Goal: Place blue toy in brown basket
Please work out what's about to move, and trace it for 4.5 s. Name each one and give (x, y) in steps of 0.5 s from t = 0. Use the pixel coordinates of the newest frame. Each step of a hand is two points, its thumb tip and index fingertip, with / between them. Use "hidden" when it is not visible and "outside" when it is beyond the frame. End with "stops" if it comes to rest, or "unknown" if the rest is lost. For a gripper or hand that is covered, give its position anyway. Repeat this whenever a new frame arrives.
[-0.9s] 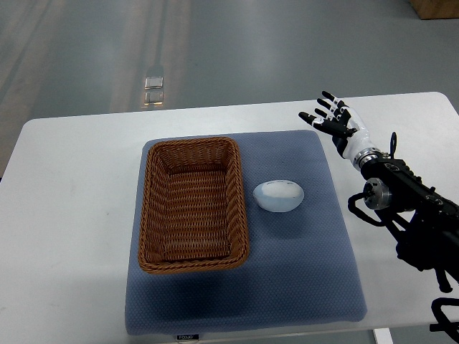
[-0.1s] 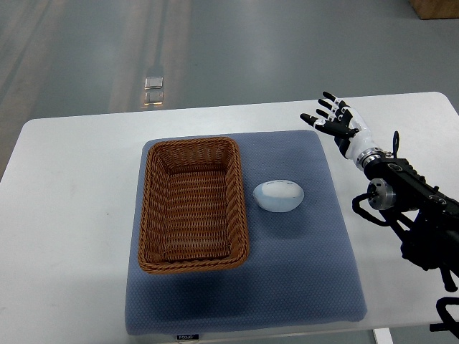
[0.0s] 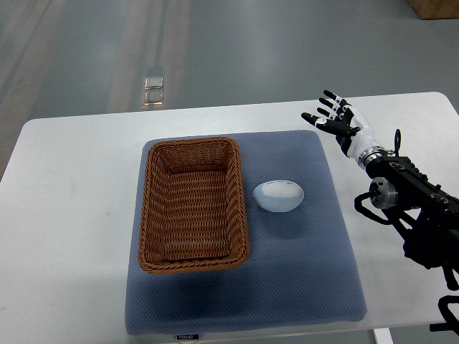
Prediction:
light blue plush toy: (278, 196) (278, 196) (278, 196) (278, 196) (278, 196) (266, 190) (235, 174) (204, 157) (195, 169) (191, 185)
white and black robot hand: (302, 115)/(318, 110) (297, 119)/(313, 110) (292, 160)/(293, 124) (299, 201)/(273, 160) (292, 207)/(266, 169) (274, 203)/(250, 168) (241, 183)/(222, 152) (208, 162)/(195, 136) (211, 148)/(198, 109) (221, 138)/(206, 85)

